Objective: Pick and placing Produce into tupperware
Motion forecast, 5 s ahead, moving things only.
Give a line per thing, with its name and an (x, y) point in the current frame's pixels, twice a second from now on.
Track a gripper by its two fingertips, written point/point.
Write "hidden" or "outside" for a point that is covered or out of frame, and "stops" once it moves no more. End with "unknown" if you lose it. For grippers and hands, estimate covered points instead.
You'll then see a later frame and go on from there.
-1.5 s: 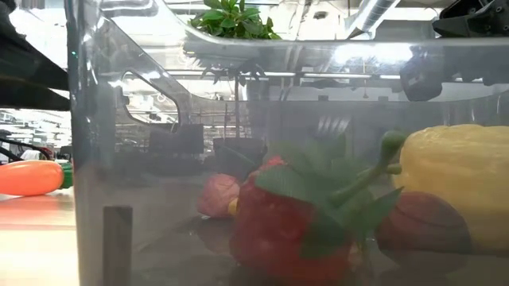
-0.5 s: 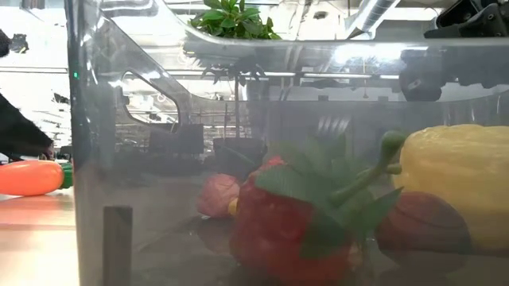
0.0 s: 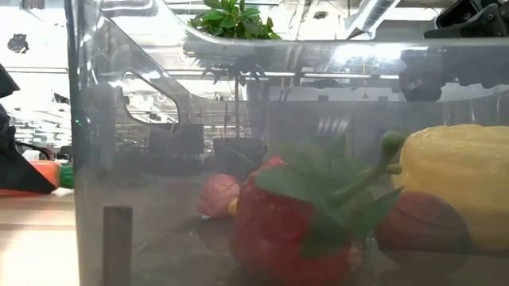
orange toy carrot: (30, 177) (41, 160) (52, 142) (133, 69) (195, 10) hidden (288, 35) (271, 106) (254, 178) (251, 192) (251, 192)
leafy toy strawberry: (301, 191) (301, 191) (301, 191) (301, 191) (301, 191) (301, 191) (316, 193) (355, 197) (394, 202) (402, 203) (402, 203)
left gripper: (54, 189)/(49, 172) (66, 166)/(62, 151) (77, 143)/(74, 131) (157, 71)/(148, 59) (215, 16)/(203, 4) outside (306, 4)/(302, 33) outside outside outside outside

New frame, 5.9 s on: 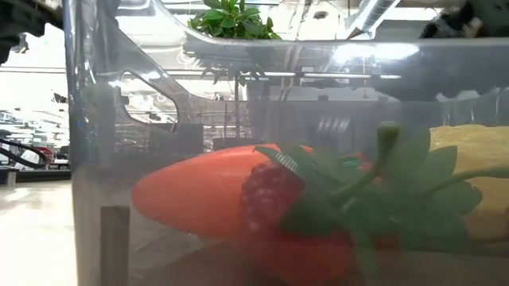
left gripper: (111, 40)/(116, 24) (98, 68)/(114, 53) (94, 71)/(110, 60) (89, 73)/(105, 64) (87, 78)/(103, 70) (87, 78)/(103, 70) (87, 80)/(103, 72) (87, 81)/(103, 73) (87, 83)/(103, 75) stops
right gripper: (382, 103)/(410, 110) (334, 128)/(367, 132) (334, 155)/(374, 155) (346, 168)/(390, 168) (359, 178)/(402, 178) (350, 191)/(389, 191) (353, 191)/(387, 191) (350, 178)/(381, 178) (336, 165)/(366, 165) (341, 187)/(379, 187) (338, 171)/(366, 171)

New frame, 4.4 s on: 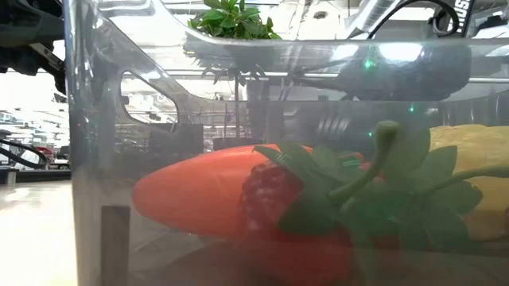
dark red plum: hidden hidden hidden hidden hidden hidden hidden hidden (388, 20) (381, 47) (455, 162)
right gripper: (342, 191)/(382, 191) (339, 174)/(369, 174) (374, 157)/(405, 157) (425, 168)/(464, 168) (431, 186)/(473, 186) (436, 193)/(473, 193) (416, 165)/(450, 165) (389, 129)/(421, 129) (368, 73)/(394, 73) (357, 63)/(396, 62) (301, 28)/(368, 48)

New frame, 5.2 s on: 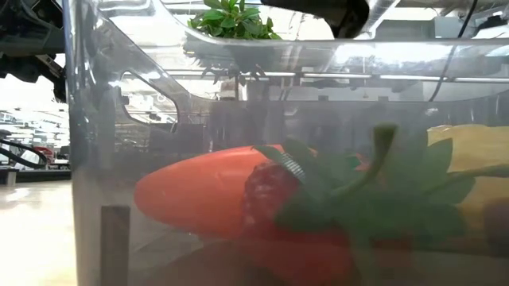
dark red plum: (507, 228) (491, 226) (494, 226) (497, 226) (499, 226) stops
right gripper: (266, 0)/(346, 36) (243, 52)/(318, 64) (276, 78)/(341, 86) (309, 105)/(363, 109) (342, 131)/(386, 131) (337, 151)/(380, 151) (331, 171)/(375, 171) (326, 191)/(370, 191) (326, 192)/(365, 192) (326, 192)/(361, 192) (328, 192)/(356, 192)

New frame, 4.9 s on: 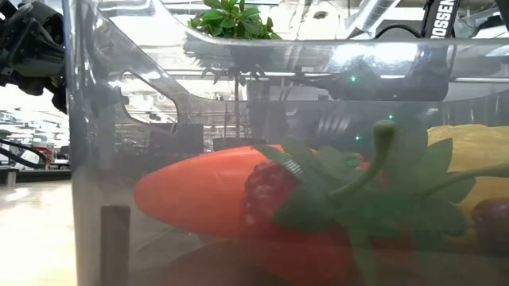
leafy toy strawberry: (312, 214) (312, 214) (312, 214) (312, 214) (301, 216) (291, 217) (282, 217) (274, 217) (266, 216) stops
leafy toy strawberry: (399, 202) (399, 202) (399, 202) (399, 202) (413, 202) (426, 202) (434, 203) stops
dark toy grapes: hidden hidden hidden (338, 68) hidden hidden hidden hidden (352, 205) stops
left gripper: (95, 83)/(103, 84) (95, 83)/(103, 84) (97, 83)/(104, 86) (99, 84)/(105, 87) (102, 85)/(107, 89) (106, 85)/(109, 90) stops
right gripper: (328, 192)/(356, 192) (328, 191)/(356, 191) (321, 125)/(357, 125) (314, 60)/(358, 60) (296, 37)/(351, 53) (277, 14)/(344, 46) (266, 20)/(336, 55) (266, 69)/(327, 88) (266, 118)/(317, 122) (260, 148)/(307, 148) (243, 179)/(290, 179)

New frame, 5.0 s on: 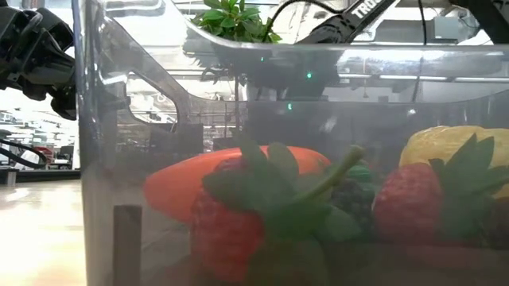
left gripper: (107, 86)/(110, 91) (107, 86)/(110, 91) (107, 86)/(110, 91) (107, 86)/(110, 91) (107, 86)/(110, 91) (106, 82)/(110, 92) (104, 77)/(111, 94) (94, 44)/(113, 78) (83, 0)/(114, 58) (91, 8)/(111, 71) (95, 20)/(111, 75)
right gripper: (243, 179)/(290, 179) (231, 197)/(270, 197) (227, 184)/(257, 181) (221, 161)/(249, 157) (220, 91)/(243, 84) (225, 42)/(262, 39) (228, 18)/(295, 26) (231, 4)/(314, 17) outside outside outside

